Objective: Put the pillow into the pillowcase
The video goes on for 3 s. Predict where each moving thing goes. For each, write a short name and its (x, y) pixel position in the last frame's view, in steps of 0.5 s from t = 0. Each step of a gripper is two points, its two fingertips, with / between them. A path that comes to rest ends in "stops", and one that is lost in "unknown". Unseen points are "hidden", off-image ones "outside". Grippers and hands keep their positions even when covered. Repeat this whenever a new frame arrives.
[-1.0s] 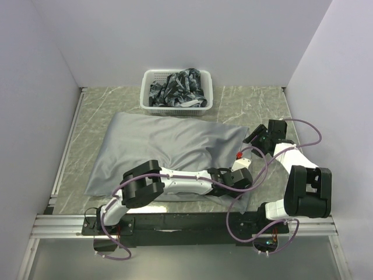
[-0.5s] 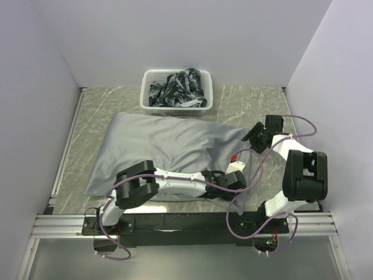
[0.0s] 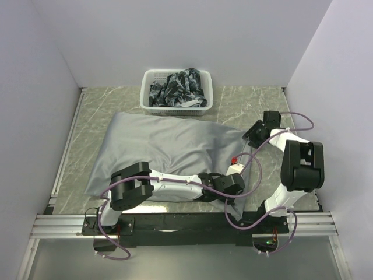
robot's left gripper: (234, 199)/(234, 199) (234, 200)/(234, 200) (241, 192)/(242, 192) (234, 197)/(244, 203) (243, 203)/(244, 204) (244, 201)/(253, 209) (213, 168)/(230, 175)
robot's right gripper: (243, 137)/(248, 143) (245, 133)/(245, 134) (247, 123)/(247, 123) (252, 120)/(252, 121) (255, 110)/(255, 110) (256, 95)/(264, 105) (246, 98)/(258, 110)

